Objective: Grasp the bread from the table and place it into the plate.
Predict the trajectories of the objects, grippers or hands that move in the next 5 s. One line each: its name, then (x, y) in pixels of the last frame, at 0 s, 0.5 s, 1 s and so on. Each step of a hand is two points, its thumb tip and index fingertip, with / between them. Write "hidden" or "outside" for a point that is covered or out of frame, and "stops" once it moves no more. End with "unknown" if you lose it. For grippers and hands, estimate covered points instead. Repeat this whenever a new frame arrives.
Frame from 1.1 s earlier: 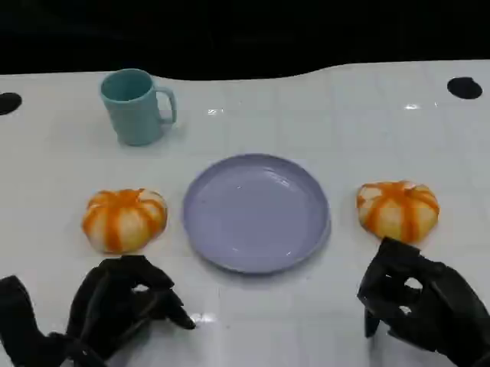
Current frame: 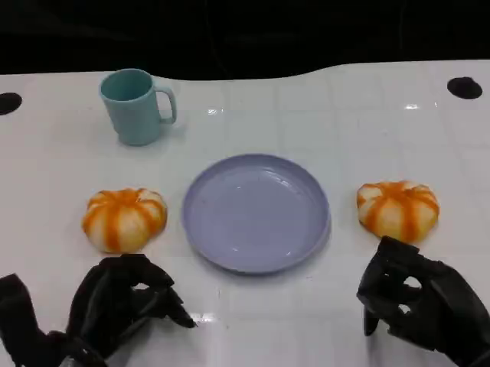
orange striped bread roll: (398, 212) (398, 212) (398, 212) (398, 212) (398, 212) (398, 212) (398, 211) (398, 207) (399, 203) (383, 189) (342, 169)
hand on the right: (359, 294)/(368, 334) (364, 279)/(362, 289) (373, 263)/(355, 225) (390, 258)/(360, 193) (406, 256)/(362, 180) (403, 255)/(357, 185) (408, 250)/(366, 190) (402, 240)/(368, 187) (398, 232)/(371, 189) (379, 219)/(357, 176) (340, 205)/(320, 157)

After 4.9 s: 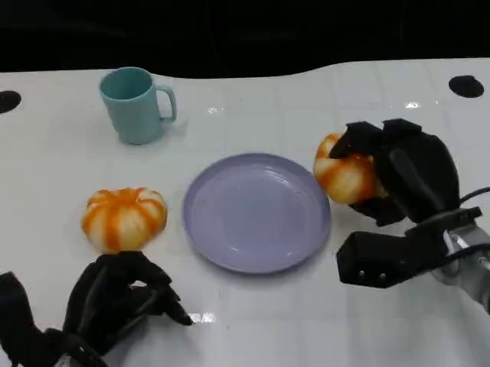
orange striped bread roll: (353, 169) (309, 176) (286, 193) (267, 210) (239, 217) (233, 230) stops
hand on the right: (349, 203)/(331, 156) (313, 213)/(286, 165) (293, 226)/(262, 181) (277, 236)/(244, 187) (251, 224)/(233, 152) (257, 214)/(239, 136) (288, 233)/(268, 171) (331, 255)/(320, 229) (359, 277)/(363, 284) (362, 294)/(374, 327) (365, 294)/(377, 328)

